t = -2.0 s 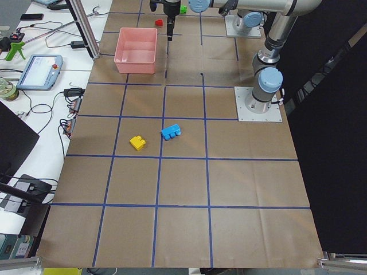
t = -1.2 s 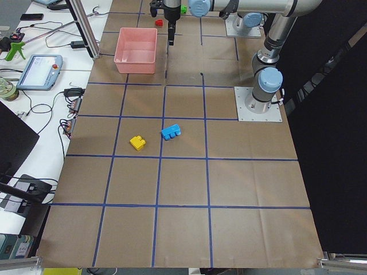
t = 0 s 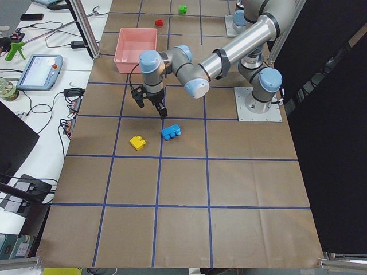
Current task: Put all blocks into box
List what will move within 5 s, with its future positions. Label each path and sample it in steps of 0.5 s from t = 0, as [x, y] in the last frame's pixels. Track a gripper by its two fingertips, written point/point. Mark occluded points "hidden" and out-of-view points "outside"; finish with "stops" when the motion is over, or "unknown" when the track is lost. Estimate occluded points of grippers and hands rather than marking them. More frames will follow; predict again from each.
blue block: [171, 132] [171, 132] [171, 132] [171, 132] [171, 132] [171, 132] [162, 118] [149, 94] [135, 69] [135, 65] [136, 62]
right gripper: [162, 119]/[166, 115] [166, 129]/[167, 124] [169, 134]/[168, 127] [173, 139]/[169, 131] [173, 139]/[169, 131] [172, 138]/[169, 132] [163, 123]/[161, 117] [149, 99]/[147, 93] [135, 75]/[134, 68] [133, 68]/[133, 62] [133, 63]/[133, 56]
left gripper: outside outside outside [179, 3]/[180, 0] [180, 6]/[181, 3] [181, 10]/[181, 6] [181, 10]/[181, 6] [180, 8]/[180, 4] [179, 6]/[179, 2] outside outside

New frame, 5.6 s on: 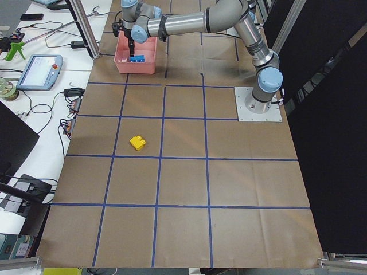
yellow block: [138, 143] [138, 143] [138, 143] [138, 143] [138, 143] [138, 143] [137, 142] [134, 142] [131, 113] [127, 82] [127, 57]
green block: hidden hidden [151, 9] [149, 21] [147, 33] [145, 43] [144, 48] stops
right gripper: [132, 57]/[132, 50] [133, 82]/[133, 76] [134, 104]/[135, 98] [132, 120]/[139, 113] [131, 137]/[143, 128] [130, 149]/[145, 139] [130, 148]/[143, 139] [129, 142]/[139, 138] [128, 113]/[136, 109] [127, 82]/[132, 78] [128, 56]/[131, 53]
left gripper: outside outside [147, 11]/[150, 6] [145, 20]/[148, 14] [143, 28]/[146, 21] [141, 34]/[145, 26] [141, 27]/[145, 19] [140, 9]/[142, 3] [145, 11]/[147, 5] [151, 15]/[154, 9] [156, 19]/[158, 13]

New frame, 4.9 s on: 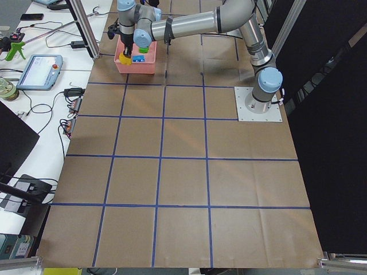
yellow block: [125, 59] [133, 51] [136, 51] stops
red block: hidden hidden hidden hidden hidden [147, 11] [146, 28] [146, 45] [147, 53] [147, 54] [148, 56]
right gripper: [126, 58]/[130, 54] [134, 50]/[136, 47] [136, 48]/[138, 43] [139, 47]/[141, 41] [150, 44]/[151, 39] [164, 43]/[165, 38] [169, 45]/[169, 40] [171, 46]/[172, 41] stops
left gripper: [156, 18]/[158, 12] [157, 23]/[159, 18] [158, 24]/[159, 20] [157, 20]/[158, 16] [152, 13]/[154, 9] [147, 13]/[148, 9] [142, 26]/[145, 22] [139, 38]/[142, 31] outside outside outside

